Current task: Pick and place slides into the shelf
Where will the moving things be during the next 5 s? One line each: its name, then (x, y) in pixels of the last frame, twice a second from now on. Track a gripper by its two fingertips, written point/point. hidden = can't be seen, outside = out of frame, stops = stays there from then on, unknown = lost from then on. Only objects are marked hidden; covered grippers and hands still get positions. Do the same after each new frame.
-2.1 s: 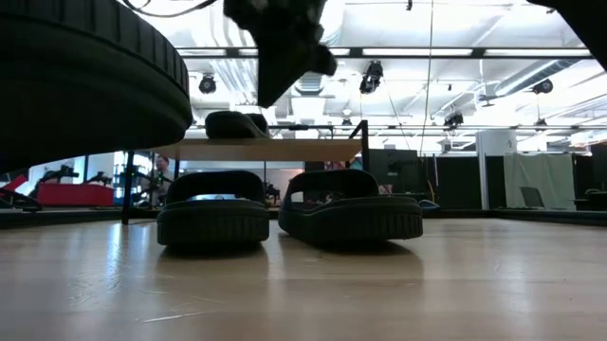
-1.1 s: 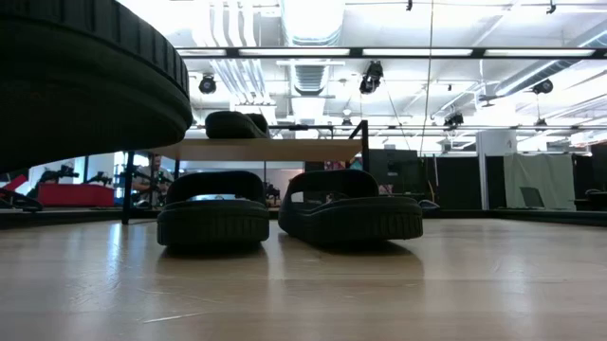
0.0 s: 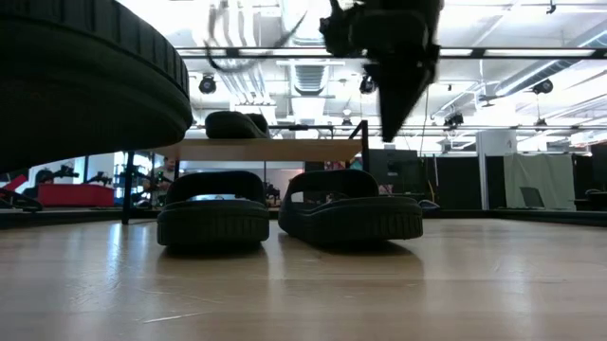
black slide sandal: (350, 208) (350, 208) (350, 208) (345, 203) (340, 198) (305, 64) (304, 69) (299, 104) (289, 123) (292, 124) (296, 123)
robot's left gripper: outside outside outside outside outside outside outside outside (137, 4)/(137, 4) stops
robot's right gripper: (387, 143)/(387, 143) (341, 171)/(341, 164) (334, 182)/(331, 169) (325, 190)/(325, 176) (326, 188)/(326, 187) (308, 45)/(309, 45) (313, 58)/(313, 57) (306, 108)/(306, 107) (293, 119)/(294, 119) (292, 125)/(295, 119) (299, 127)/(302, 121)

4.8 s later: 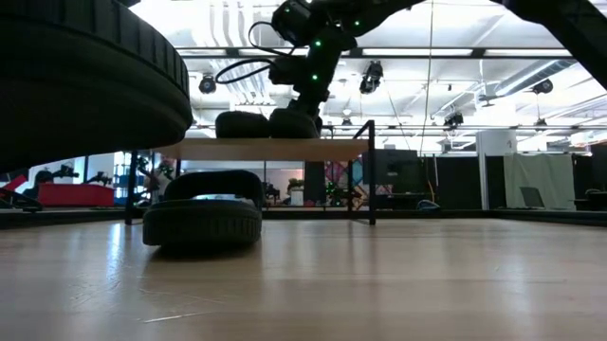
black slide sandal: (295, 124) (299, 121) (301, 126) (301, 124) (301, 125) (301, 125) (301, 125) (299, 123) (292, 120) (286, 116) (279, 116)
black slide sandal: (243, 126) (245, 125) (245, 125) (245, 125) (245, 125) (245, 125) (245, 125) (240, 124) (230, 121) stops
wooden shelf with black frame: (250, 169) (253, 169) (253, 169) (253, 169) (253, 169) (253, 169) (253, 169) (249, 168) (239, 167) (234, 167) (234, 167)
robot's right gripper: (297, 128)/(300, 122) (303, 115)/(306, 109) (301, 120)/(305, 116) (289, 124)/(291, 119) (279, 122)/(281, 116) (290, 122)/(291, 116) (297, 126)/(297, 125) (290, 127)/(290, 127) (276, 119)/(276, 118) (271, 112)/(271, 112) (271, 112)/(271, 110)

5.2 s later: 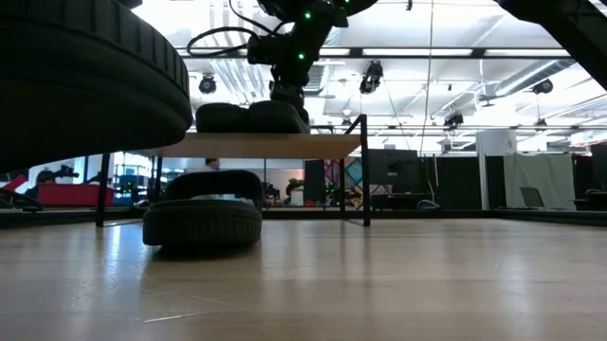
robot's left gripper: (139, 8)/(139, 8) (139, 8)/(139, 8) (138, 16)/(138, 16) (121, 71)/(121, 71) (149, 76)/(149, 76) (185, 58)/(185, 58) (181, 77)/(181, 77) (194, 118)/(194, 118) (204, 129)/(204, 129) (182, 100)/(182, 100) (176, 113)/(176, 113)
robot's right gripper: (269, 113)/(270, 108) (271, 98)/(273, 93) (264, 77)/(271, 83) (258, 102)/(265, 107) (296, 65)/(302, 67) (306, 62)/(312, 63) (318, 70)/(324, 71) (321, 73)/(327, 74) (323, 75)/(328, 75) (315, 92)/(318, 92) (289, 108)/(289, 108)

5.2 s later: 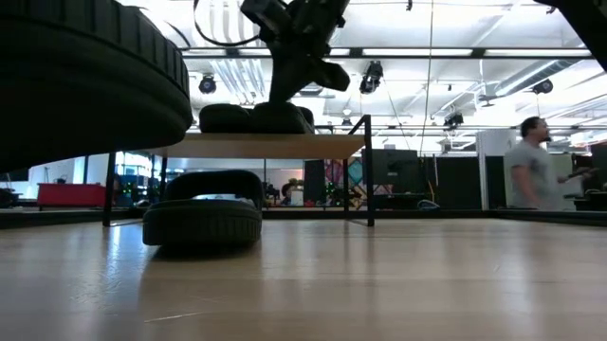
robot's left gripper: (176, 123)/(176, 123) (179, 124)/(179, 124) (183, 107)/(183, 107) (172, 44)/(172, 44) (93, 97)/(93, 97) (99, 129)/(99, 129) (122, 133)/(122, 133) (137, 119)/(137, 119) (139, 49)/(139, 49) (159, 35)/(159, 35) (118, 69)/(118, 69)
robot's right gripper: (273, 106)/(273, 106) (282, 121)/(282, 121) (280, 106)/(280, 106) (280, 74)/(280, 74) (281, 71)/(281, 71) (281, 72)/(281, 72) (283, 73)/(283, 73) (300, 83)/(301, 83) (279, 120)/(279, 120) (258, 90)/(258, 90) (261, 83)/(261, 83)

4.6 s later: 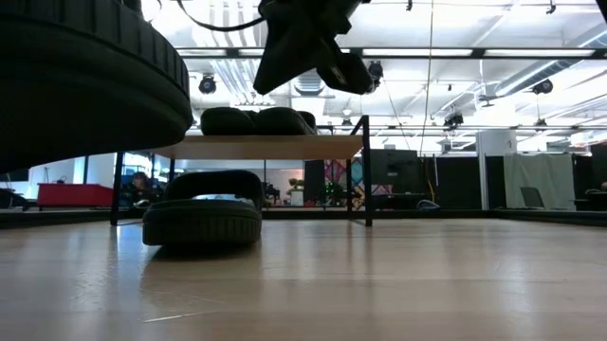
black slide sandal: (204, 210) (204, 210) (204, 210) (204, 210) (207, 208) (216, 203) (225, 198) (250, 191) (285, 184) (321, 176) (328, 177)
robot's left gripper: (151, 40)/(151, 40) (113, 73)/(113, 73) (100, 107)/(100, 107) (115, 144)/(115, 144) (137, 192)/(137, 192) (174, 201)/(174, 200) (191, 182)/(191, 182) (236, 146)/(236, 146) (269, 142)/(269, 142) (294, 134)/(294, 134) (297, 145)/(297, 145)
robot's right gripper: (259, 91)/(259, 91) (263, 79)/(263, 79) (237, 127)/(237, 127) (229, 148)/(229, 148) (233, 150)/(233, 150) (239, 170)/(239, 170) (249, 194)/(249, 194) (313, 209)/(313, 209) (338, 144)/(338, 144) (327, 134)/(327, 134) (321, 131)/(321, 131)

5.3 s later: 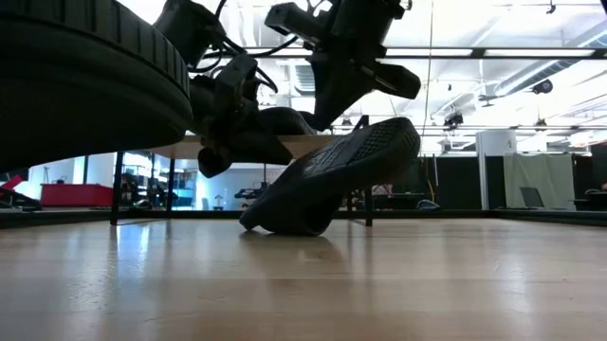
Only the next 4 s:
black slide sandal: (330, 177) (364, 196) (365, 200) (365, 202) (365, 202) (340, 197) (282, 194) (285, 195) (265, 192)
robot's left gripper: (295, 148)/(295, 148) (289, 159)/(289, 159) (288, 161)/(288, 161) (286, 115)/(286, 115) (310, 128)/(310, 128) (290, 188)/(290, 188) (235, 175)/(235, 175) (263, 84)/(263, 84) (247, 133)/(247, 133)
robot's right gripper: (318, 130)/(318, 130) (333, 150)/(333, 150) (386, 111)/(386, 111) (388, 136)/(388, 136) (378, 124)/(378, 124) (387, 121)/(387, 121) (383, 125)/(383, 125) (368, 150)/(368, 150) (371, 139)/(371, 139)

